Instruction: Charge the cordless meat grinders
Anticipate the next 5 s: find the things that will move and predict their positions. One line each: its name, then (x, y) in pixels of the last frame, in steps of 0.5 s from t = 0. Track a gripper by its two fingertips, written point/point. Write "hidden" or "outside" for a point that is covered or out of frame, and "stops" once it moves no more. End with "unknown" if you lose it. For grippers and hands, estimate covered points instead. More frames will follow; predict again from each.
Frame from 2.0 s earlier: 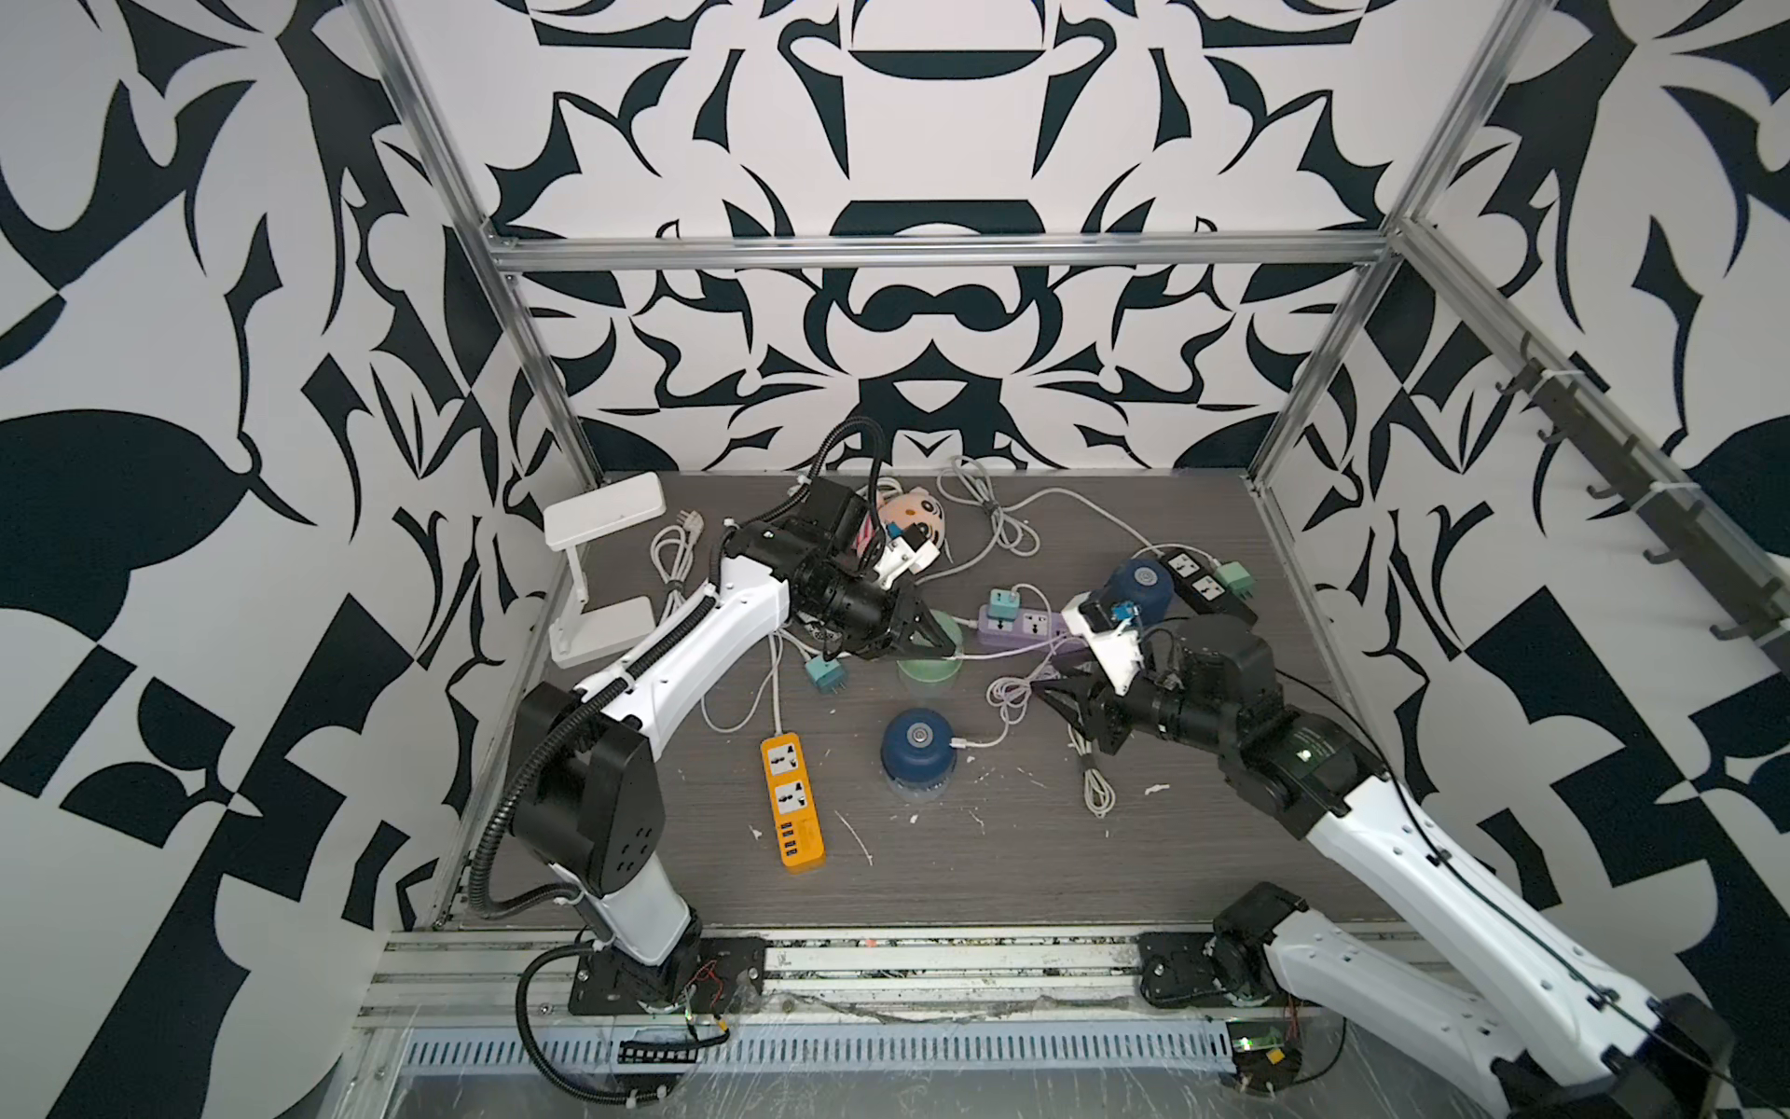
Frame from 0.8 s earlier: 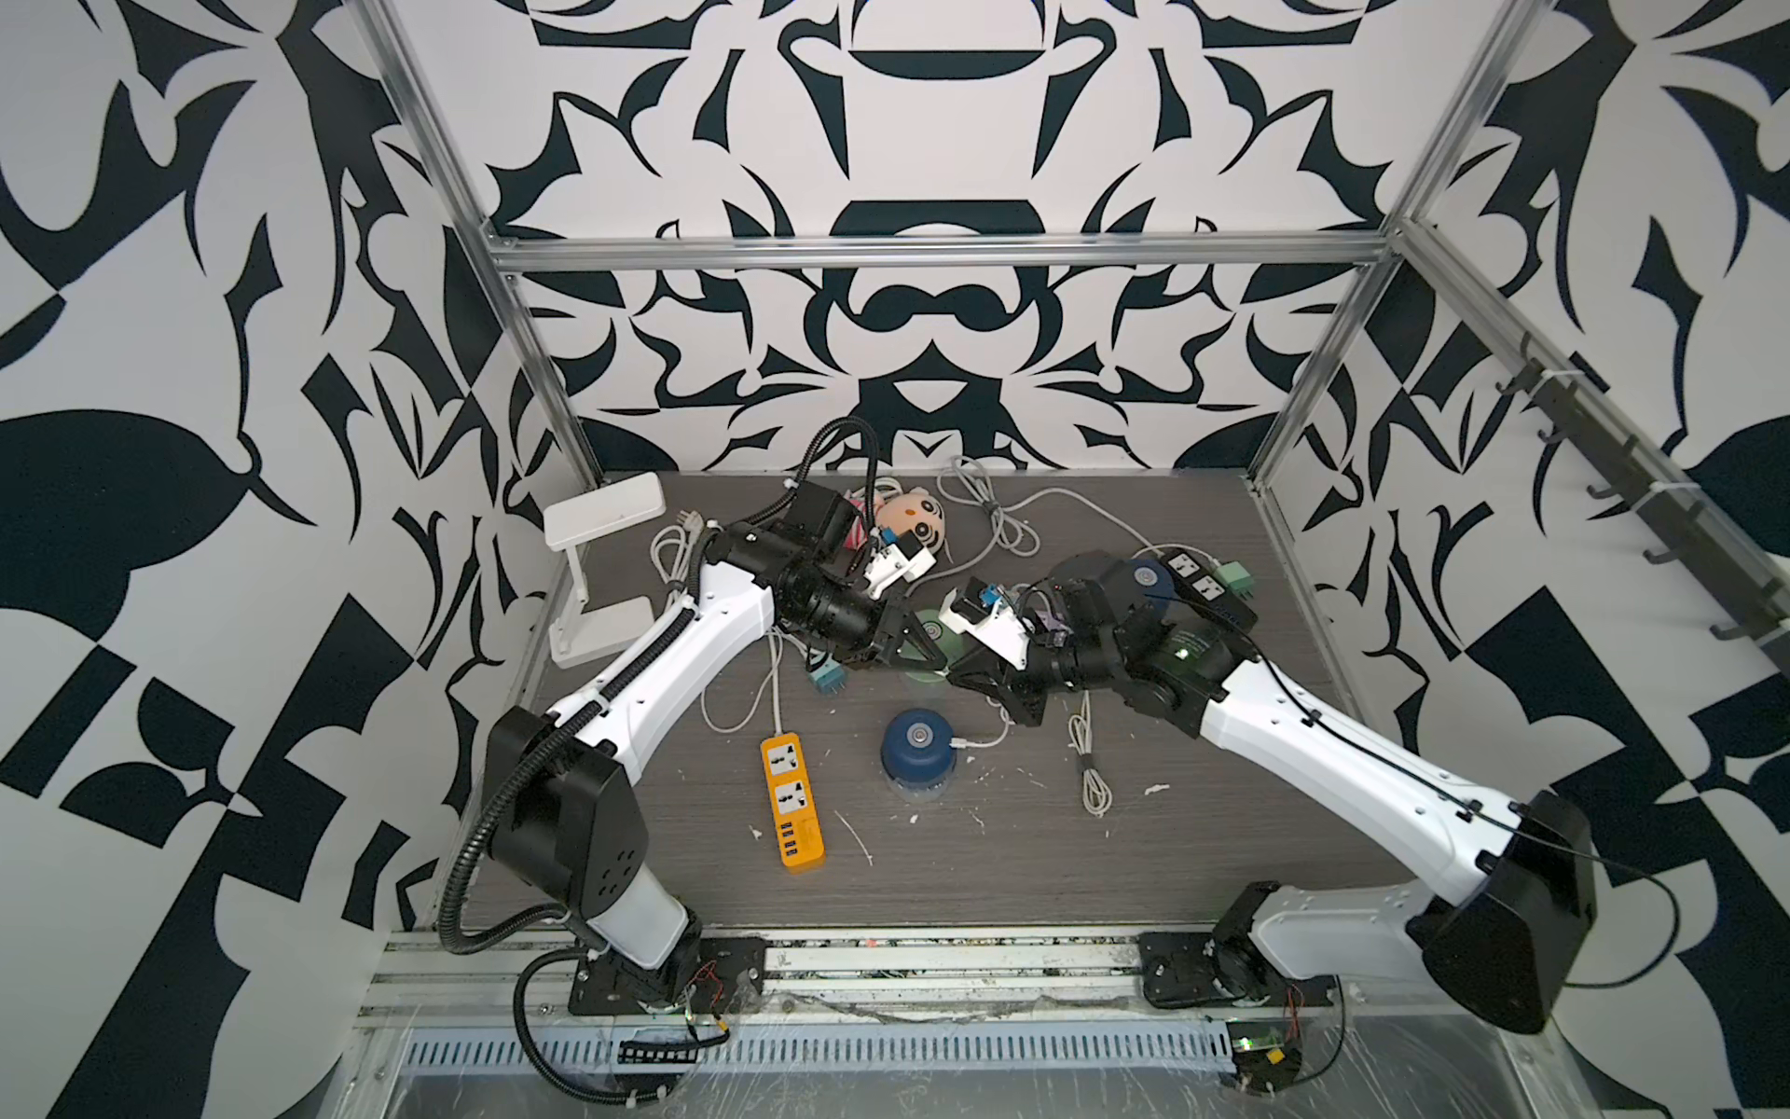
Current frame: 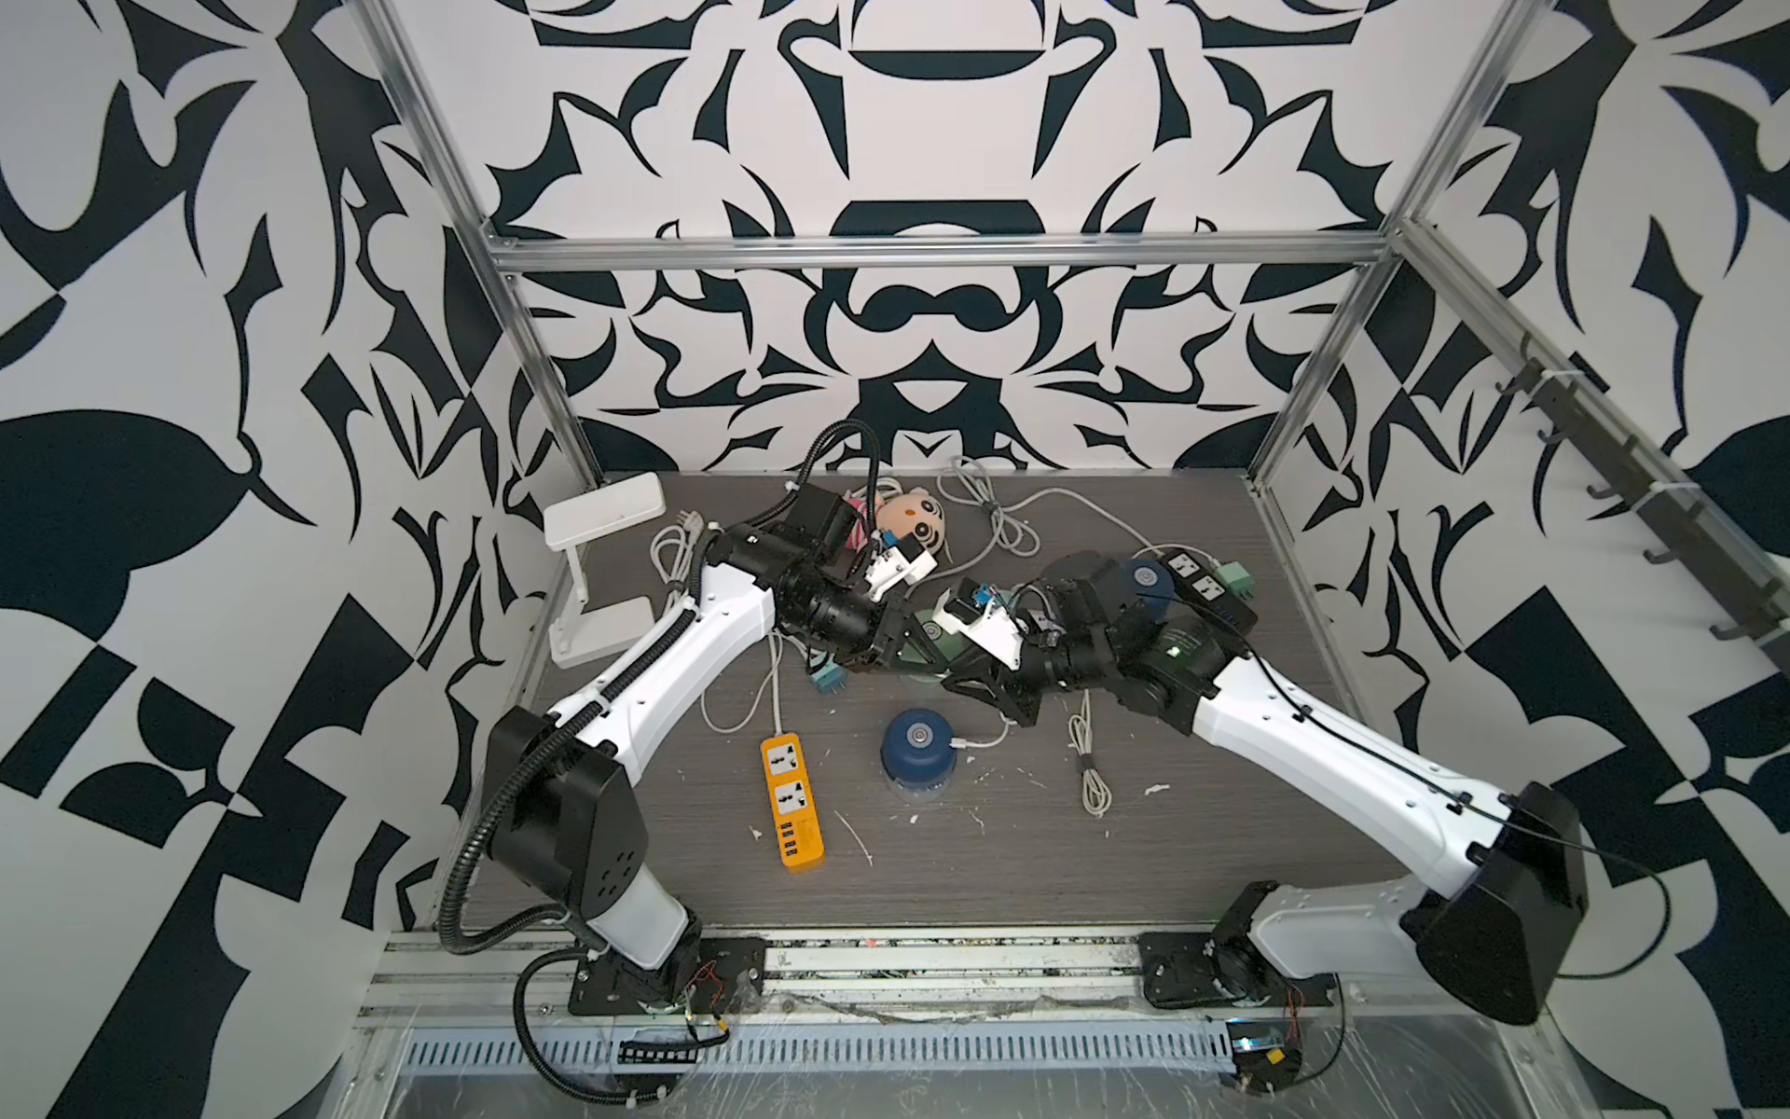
white charging cable: (1085, 736) (1085, 736) (1085, 736) (1130, 715) stops
robot's left gripper: (942, 670)/(944, 670) (942, 670)/(944, 669) (905, 630)/(932, 623) (966, 527)/(1018, 527) (1068, 532)/(1127, 549) (1077, 580)/(1124, 618) (1101, 547)/(1137, 592) (1110, 564)/(1140, 610) (1119, 572)/(1148, 621) stops
robot's right gripper: (944, 681)/(948, 669) (948, 678)/(949, 675) (982, 654)/(983, 652) (1219, 601)/(1221, 601) (1216, 627)/(1218, 629) (1196, 625)/(1198, 627) (1194, 618)/(1195, 619) (1189, 605)/(1190, 607) (1161, 603)/(1162, 604) (1156, 601)/(1157, 602) (1174, 575)/(1175, 576)

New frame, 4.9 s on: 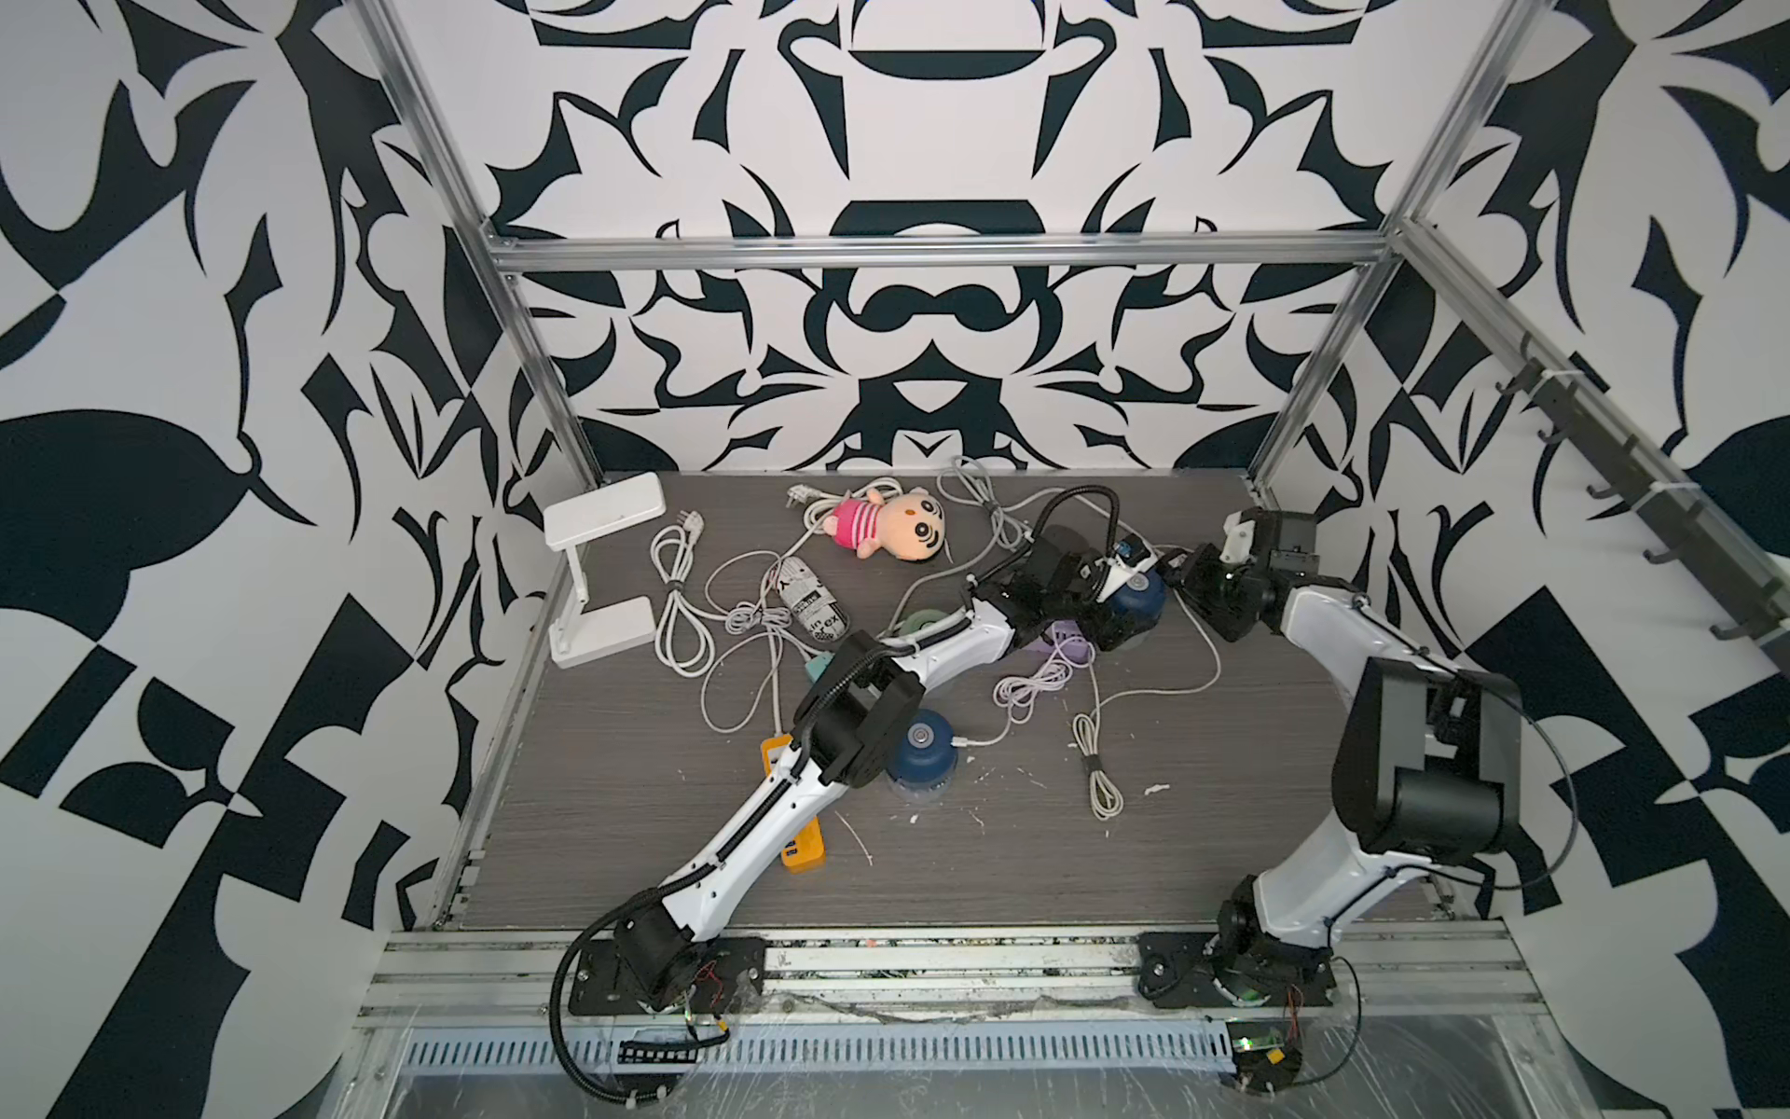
blue meat grinder: (1130, 590) (1101, 670) (1072, 750) (1027, 799) (1000, 793) (973, 788) stops
blue meat grinder: (917, 750) (917, 750) (917, 750) (914, 744) (900, 724) (886, 705) stops
white charging cable: (1130, 702) (1124, 710) (1119, 717) (1114, 723) (1107, 727) stops
robot's left gripper: (1124, 575)/(1153, 621) (1119, 561)/(1153, 608) (1076, 609)/(1121, 673) (990, 772)/(1032, 836) (927, 729)/(975, 779) (950, 737)/(991, 792) (959, 753)/(1002, 817) (961, 750)/(1007, 811) (965, 741)/(1013, 802) (953, 729)/(1002, 794) (918, 777)/(966, 838)
robot's right gripper: (1170, 577)/(1172, 578) (1209, 568)/(1211, 569) (1124, 623)/(1126, 623) (1123, 670)/(1124, 670) (1110, 683)/(1112, 682) (1037, 731)/(1039, 730) stops

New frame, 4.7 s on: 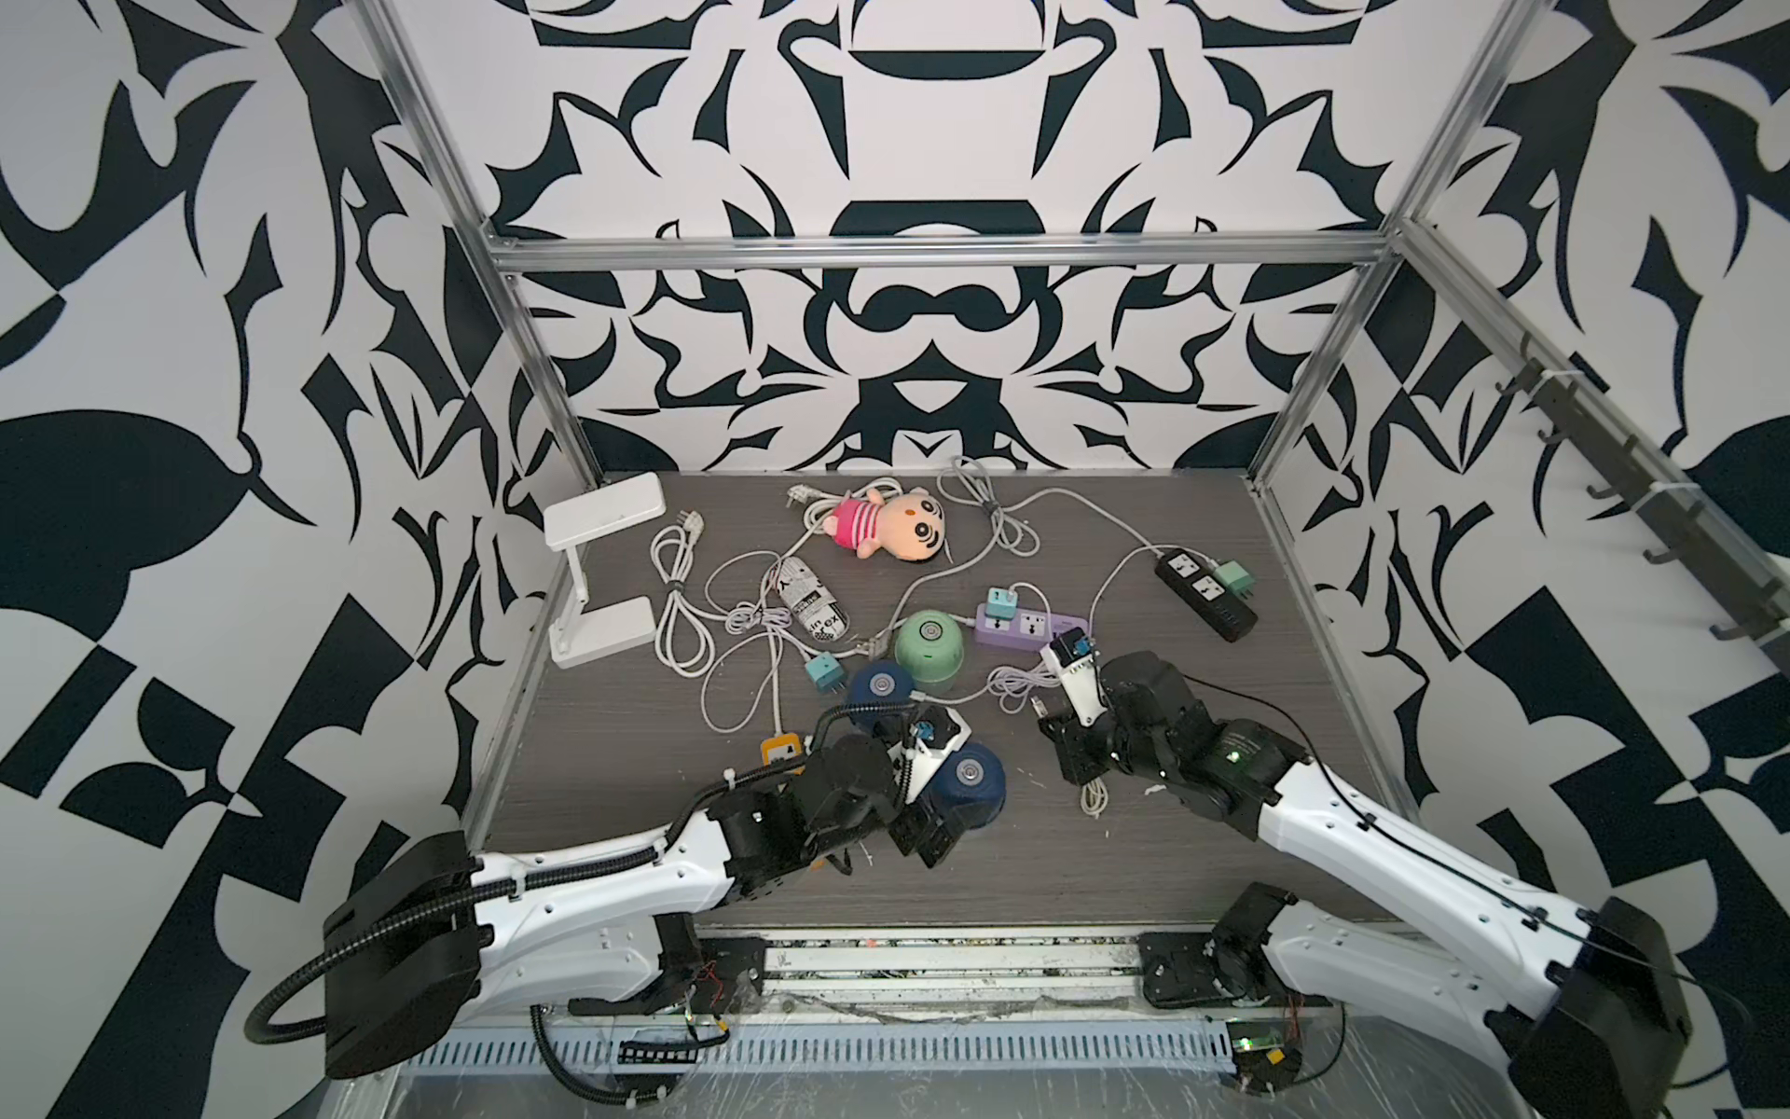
blue meat grinder: (968, 786) (968, 786) (968, 788) (968, 789) (970, 787) (968, 782) (966, 749) (968, 722) stops
robot's left gripper: (938, 738)/(987, 804) (916, 784)/(964, 843) (935, 775)/(982, 835) (945, 769)/(990, 829) (950, 758)/(997, 816) (950, 758)/(995, 807) (943, 727)/(989, 774) (949, 692)/(992, 745) stops
robot's right gripper: (1042, 723)/(1044, 722) (1020, 723)/(1022, 722) (995, 725)/(997, 724) (990, 739)/(991, 738) (993, 754)/(995, 753) (1002, 758)/(1004, 757) (1030, 734)/(1032, 733) (1026, 741)/(1027, 740) stops

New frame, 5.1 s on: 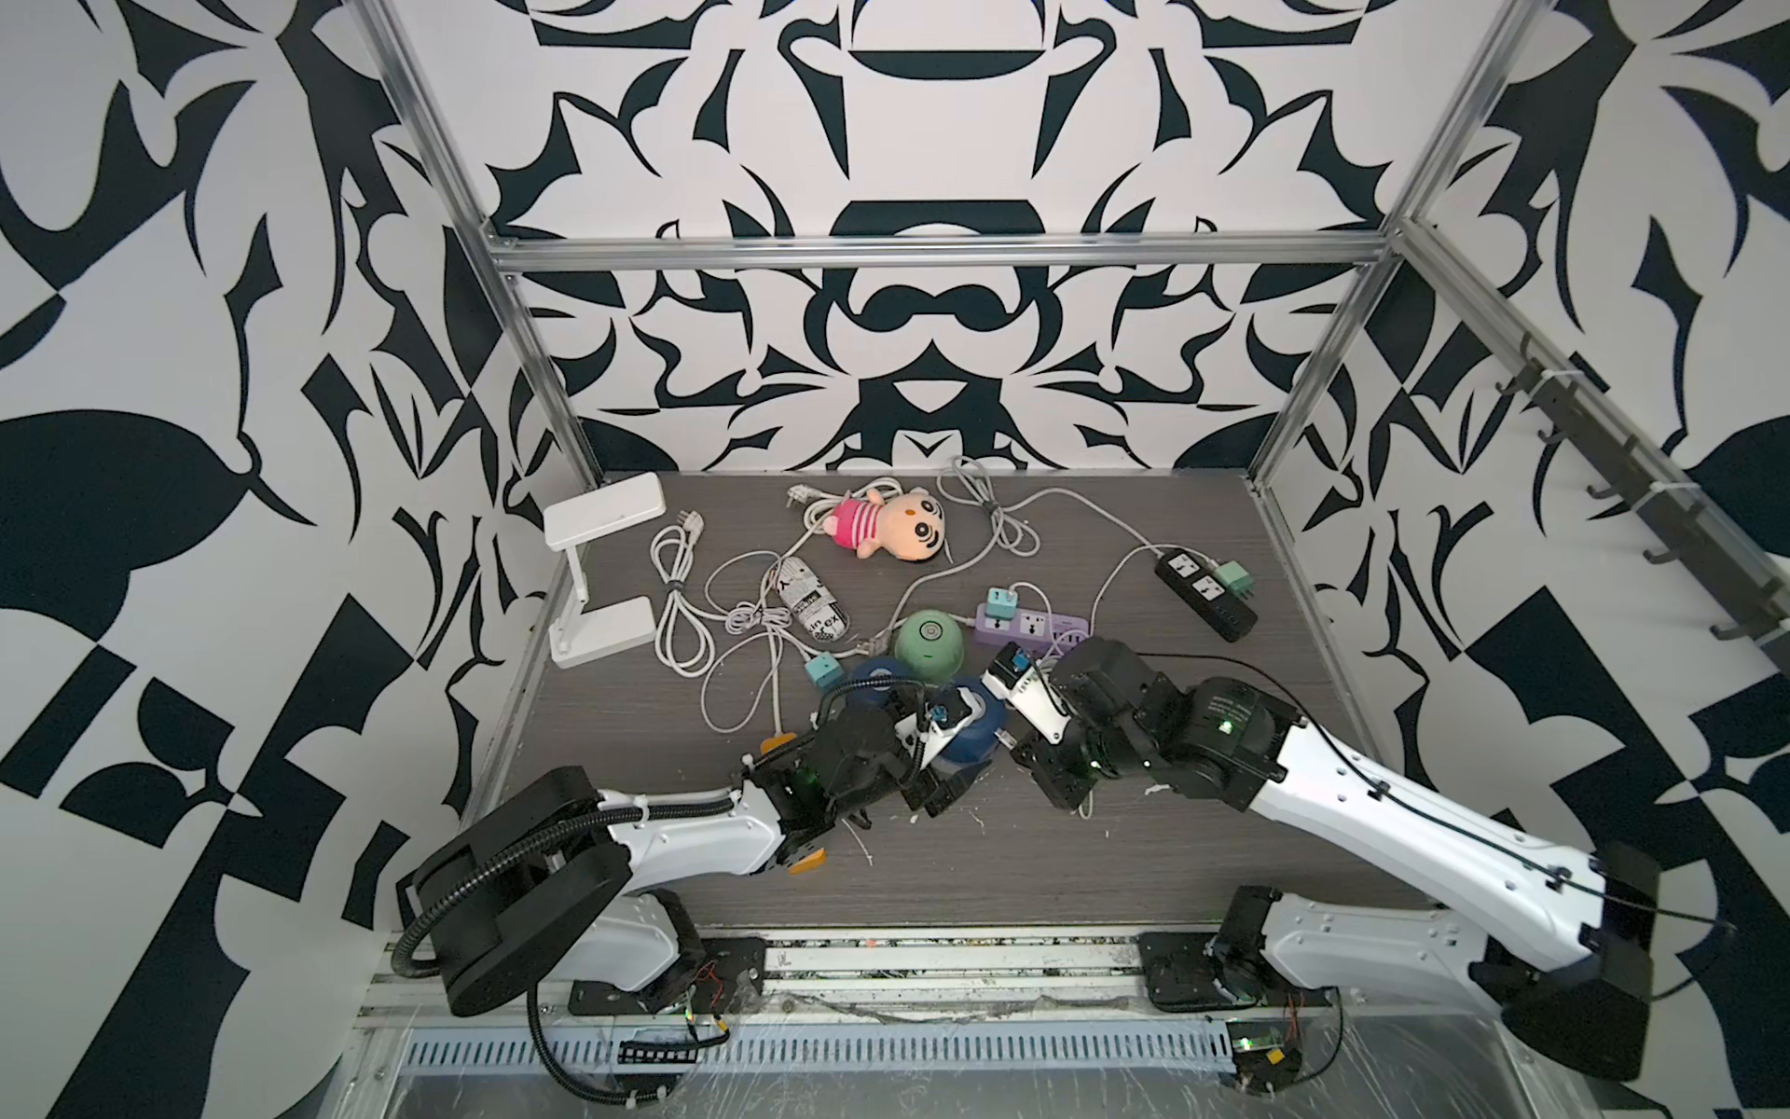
blue meat grinder: (962, 733) (960, 735) (962, 740) (969, 746) (975, 747) (1016, 747) (1023, 751) (1007, 759) stops
robot's left gripper: (950, 699)/(988, 758) (946, 706)/(983, 765) (944, 713)/(982, 772) (945, 716)/(985, 774) (957, 719)/(997, 775) (994, 731)/(1031, 784) (1029, 713)/(1071, 773) (989, 734)/(1034, 794) stops
robot's right gripper: (1015, 751)/(1017, 750) (1006, 756)/(1008, 754) (1007, 762)/(1009, 761) (1003, 751)/(1018, 736) (1070, 690)/(1111, 669) (1147, 604)/(1201, 612) (1170, 563)/(1221, 587) (1198, 547)/(1245, 576) (1202, 553)/(1245, 582) (1121, 541)/(1159, 552) (1032, 688)/(1074, 684)

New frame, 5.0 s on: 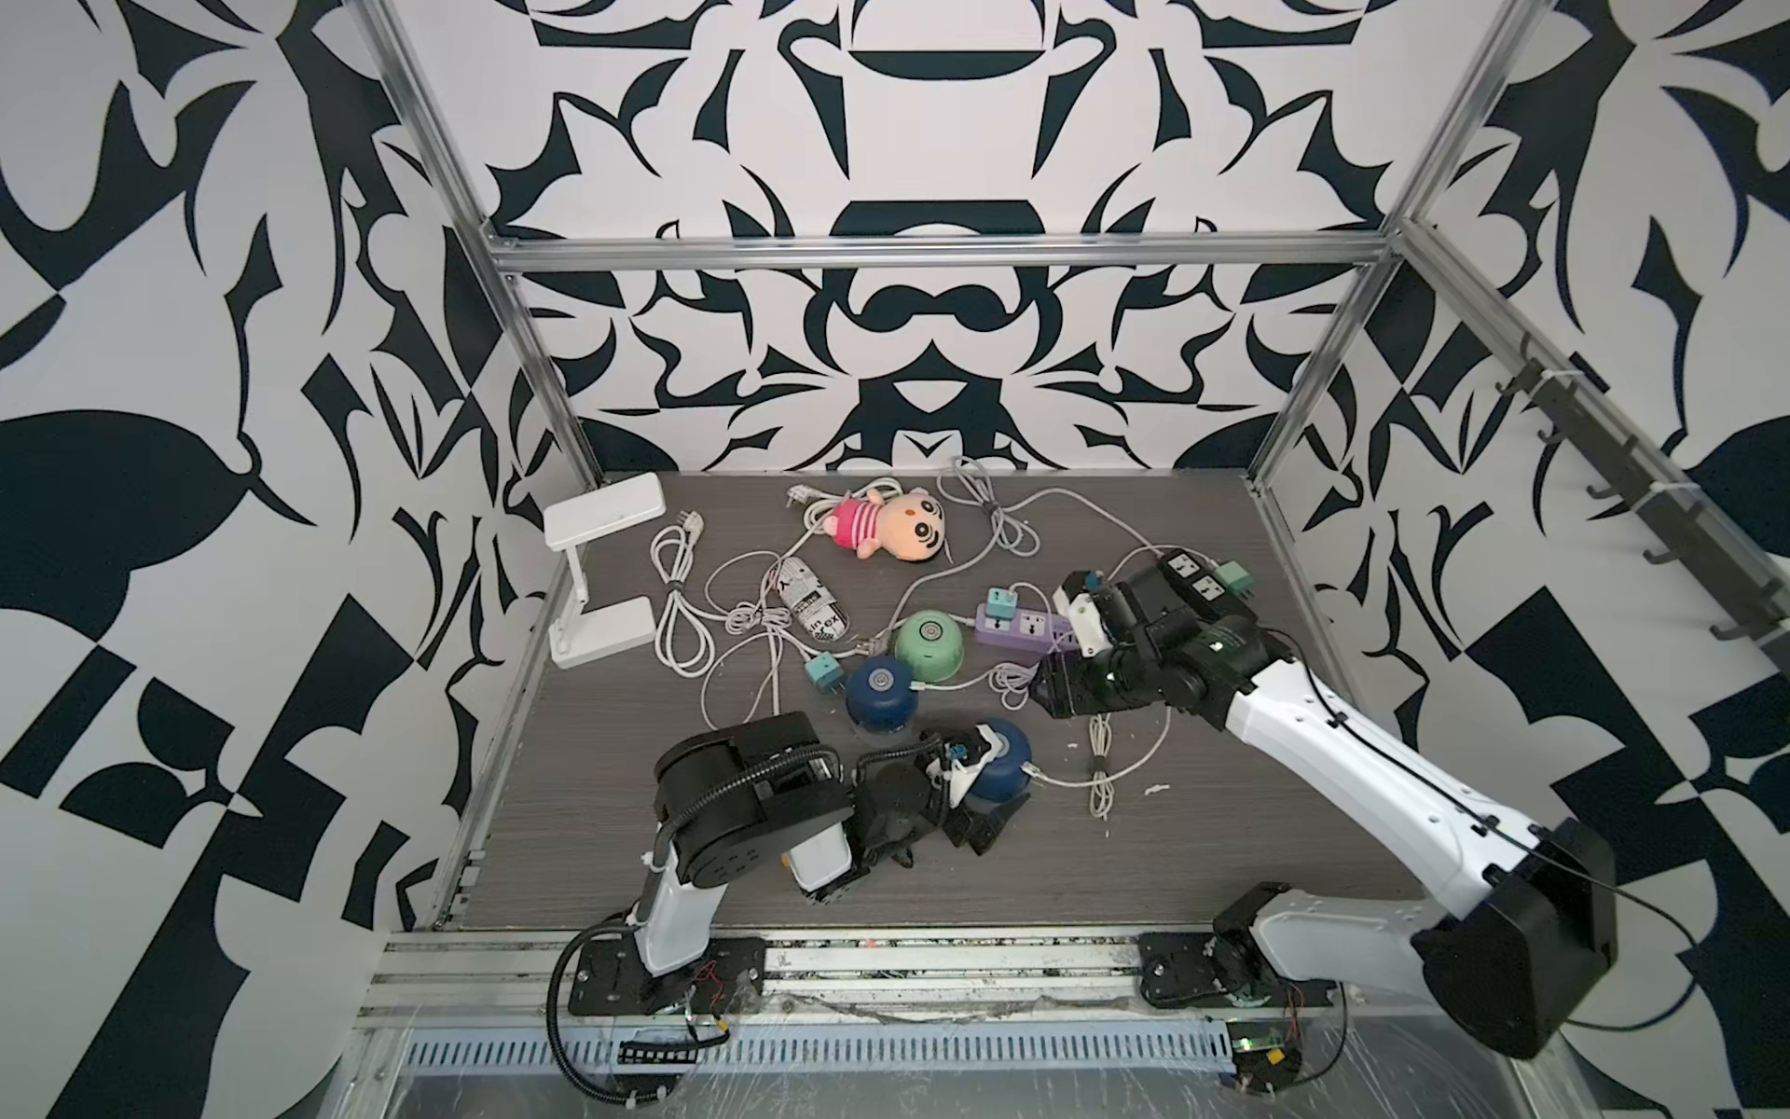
black power strip: (1205, 593) (1205, 593) (1205, 593) (1205, 593) (1205, 593) (1205, 593) (1205, 593) (1205, 593) (1205, 593) (1177, 600) (1153, 606)
robot's left gripper: (977, 733)/(1024, 790) (977, 733)/(1024, 789) (977, 733)/(1024, 789) (968, 738)/(1015, 795) (946, 742)/(996, 797) (915, 707)/(977, 751) (930, 629)/(999, 657) (964, 597)/(1029, 625) (918, 599)/(982, 620) stops
robot's right gripper: (1032, 688)/(1074, 684) (1006, 732)/(1045, 718) (996, 743)/(1034, 729) (998, 742)/(1032, 728) (998, 739)/(1031, 725) (995, 730)/(1032, 716) (1096, 577)/(1148, 582) (1214, 583)/(1258, 607) (1210, 580)/(1254, 599) (1177, 578)/(1216, 599) (1175, 551)/(1219, 566)

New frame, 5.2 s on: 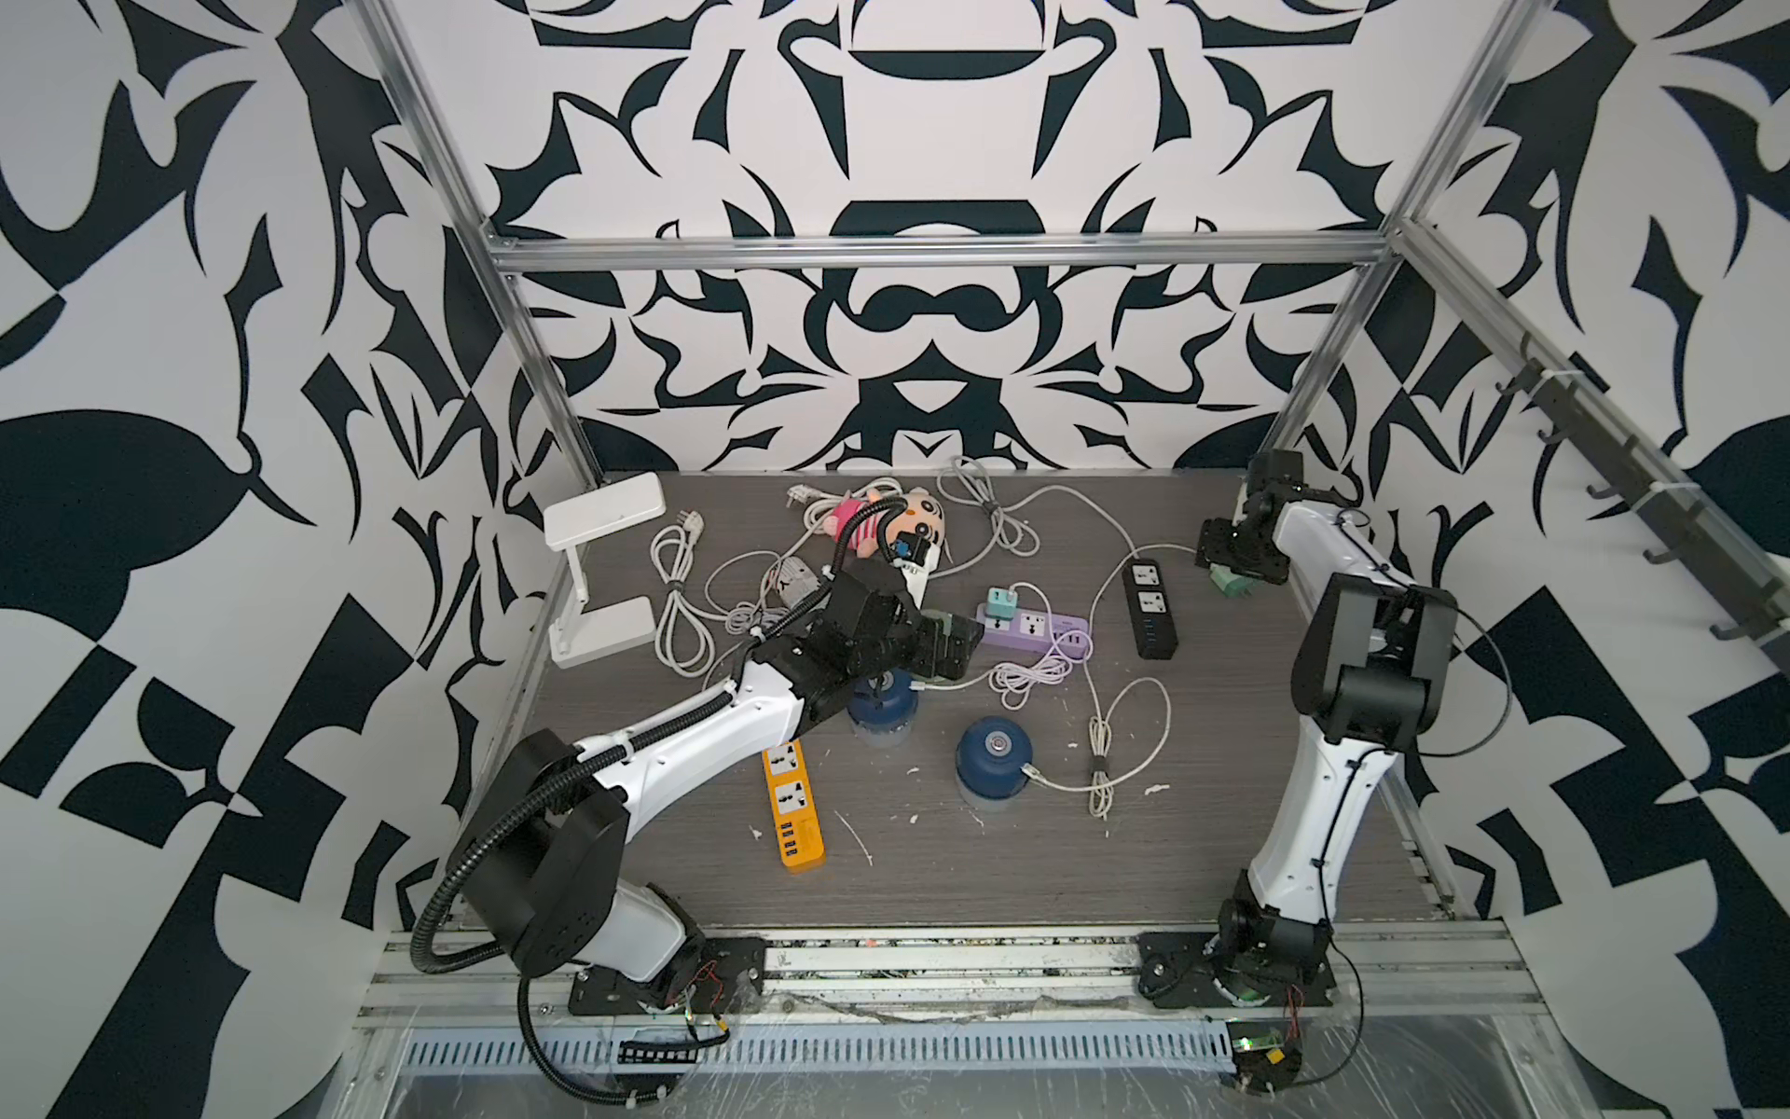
green charger plug: (1228, 579) (1229, 578) (1234, 572) (1213, 565) (1157, 562) (1117, 571) (1065, 617) (1060, 624) stops
robot's left gripper: (917, 610)/(980, 628) (923, 618)/(985, 632) (927, 628)/(987, 640) (931, 626)/(991, 636) (929, 625)/(990, 634) (922, 619)/(982, 626) (942, 553)/(994, 548) (1003, 593)/(1046, 586) (1026, 612)/(1061, 607) (1024, 615)/(1066, 614) (1004, 572)/(1052, 579)
robot's right gripper: (1203, 558)/(1251, 569) (1211, 584)/(1261, 592) (1219, 566)/(1263, 574) (1200, 559)/(1236, 567) (1149, 556)/(1183, 562) (1102, 574)/(1138, 578) (1056, 616)/(1092, 609) (1052, 619)/(1088, 608) (1047, 629)/(1081, 616) stops

